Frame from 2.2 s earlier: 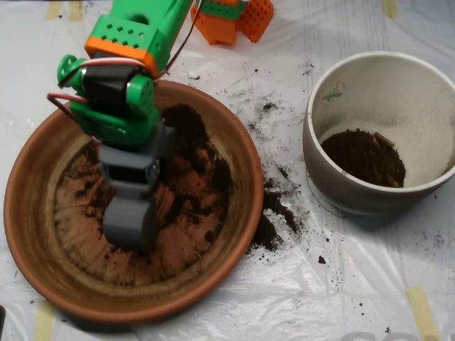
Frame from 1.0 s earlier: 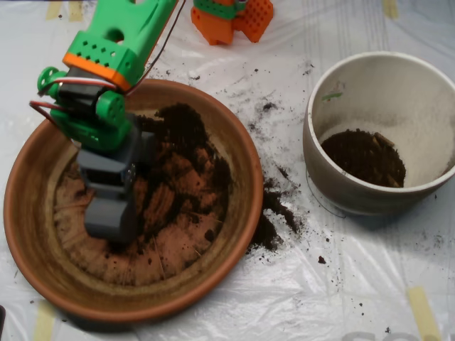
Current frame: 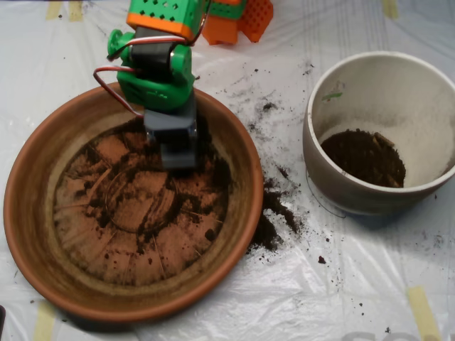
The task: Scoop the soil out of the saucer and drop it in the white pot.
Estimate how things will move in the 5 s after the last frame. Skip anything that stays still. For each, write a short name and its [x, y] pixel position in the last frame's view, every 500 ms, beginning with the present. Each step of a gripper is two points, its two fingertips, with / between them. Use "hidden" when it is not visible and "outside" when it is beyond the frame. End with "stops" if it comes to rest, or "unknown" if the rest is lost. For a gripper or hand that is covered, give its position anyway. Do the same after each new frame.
gripper: [175, 158]/[175, 163] [179, 148]/[179, 148] [184, 153]/[184, 153] [284, 145]/[284, 145] [368, 108]/[388, 113] [354, 109]/[411, 130] [243, 127]/[258, 162] [170, 152]/[170, 190] [183, 167]/[208, 216] [186, 161]/[220, 200] [186, 156]/[219, 187]

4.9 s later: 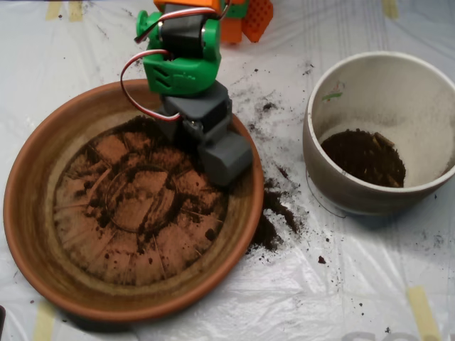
dark loose soil: [186, 136] [186, 136] [185, 136] [183, 132] [179, 129] stops
gripper: [189, 157]/[220, 184] [179, 168]/[206, 212] [177, 162]/[196, 182] [163, 150]/[186, 169] [150, 144]/[151, 145] [158, 159]/[158, 160] [240, 137]/[240, 137] [360, 106]/[360, 106] [381, 113]/[446, 131] [339, 89]/[362, 92] [309, 53]/[317, 51]

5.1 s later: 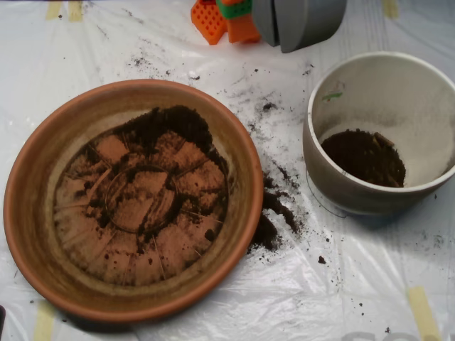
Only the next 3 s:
gripper: [303, 44]/[307, 42] [274, 59]/[274, 59] [263, 100]/[263, 100] [289, 108]/[289, 108] stops

